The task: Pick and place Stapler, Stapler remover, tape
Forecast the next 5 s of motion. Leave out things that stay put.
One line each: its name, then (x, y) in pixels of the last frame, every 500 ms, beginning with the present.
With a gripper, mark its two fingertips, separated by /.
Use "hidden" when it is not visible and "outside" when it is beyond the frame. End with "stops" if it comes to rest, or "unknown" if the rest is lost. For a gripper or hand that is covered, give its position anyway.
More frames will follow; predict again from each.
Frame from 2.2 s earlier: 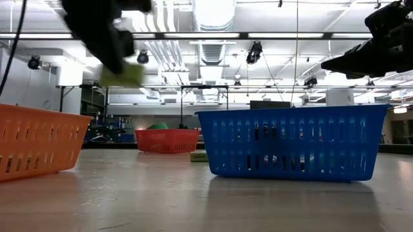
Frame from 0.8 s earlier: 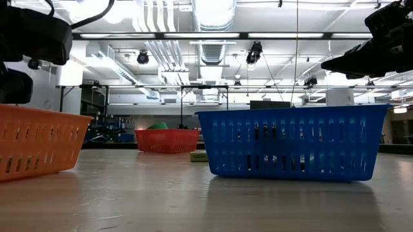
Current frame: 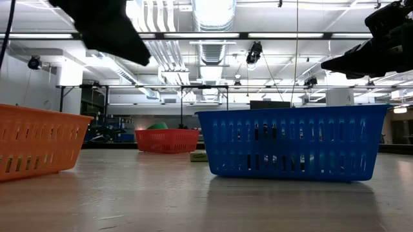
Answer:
flat yellow-green box: (206, 157) (206, 157) (206, 157) (204, 157) (200, 156) (196, 155) (193, 155) (177, 156) (137, 128) (58, 70) hidden
robot's left gripper: (149, 59)/(151, 54) (184, 101)/(187, 99) (203, 136)/(208, 138) (203, 151)/(208, 154) (192, 143)/(196, 146) (195, 147)/(199, 149) (195, 154)/(198, 157) (192, 156)/(193, 158) (157, 141)/(157, 139) (65, 64)/(56, 50) (28, 108)/(19, 97)

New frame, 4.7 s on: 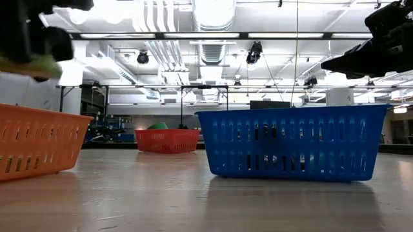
robot's left gripper: (46, 73)/(31, 57) (42, 105)/(35, 95) (166, 63)/(166, 62) (149, 41)/(149, 41) (123, 49)/(122, 48) (111, 52)/(111, 52) (97, 51)/(96, 50) (98, 57)/(97, 57) stops

